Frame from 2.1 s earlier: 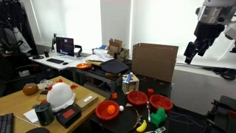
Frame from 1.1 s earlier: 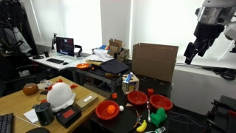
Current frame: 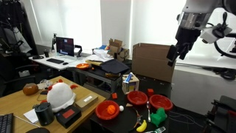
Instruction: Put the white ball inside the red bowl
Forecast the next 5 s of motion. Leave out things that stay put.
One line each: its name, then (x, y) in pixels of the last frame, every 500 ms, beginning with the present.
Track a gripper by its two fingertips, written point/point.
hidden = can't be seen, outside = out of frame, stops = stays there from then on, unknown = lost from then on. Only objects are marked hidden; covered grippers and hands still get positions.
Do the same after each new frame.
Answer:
gripper: (180, 59)/(170, 65) (162, 65)/(153, 72) (147, 75)/(139, 83) (137, 83)/(131, 92) (132, 92)/(131, 103) (122, 92)/(122, 102) (122, 93)/(123, 102) (124, 94)/(126, 101) (125, 96)/(127, 103) (123, 103)/(125, 110) (122, 105)/(123, 111)

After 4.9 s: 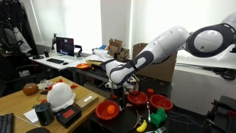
white ball: (121, 108) hidden hidden hidden hidden hidden (119, 104) (117, 97) (112, 99) (107, 104) (103, 107)
gripper: (122, 104)/(124, 111) (119, 106)/(121, 113) (118, 104)/(121, 112) (117, 103)/(120, 111) (117, 102)/(122, 110) (119, 104)/(122, 110) (118, 104)/(120, 107) (116, 94)/(118, 98) (113, 92)/(115, 96) (107, 100)/(108, 104) (102, 109)/(103, 115)

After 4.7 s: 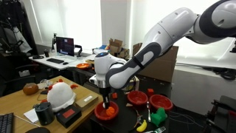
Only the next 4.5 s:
white ball: (105, 106) (102, 108) (98, 109) (101, 109) (103, 110) (102, 111) stops
gripper: (105, 103)/(106, 108) (100, 112)/(100, 117) (99, 107)/(98, 112) (101, 101)/(101, 107) (102, 97)/(102, 109) (104, 88)/(103, 99) (119, 79)/(118, 88) (139, 77)/(138, 85) (158, 78)/(155, 85) (170, 73)/(164, 77)

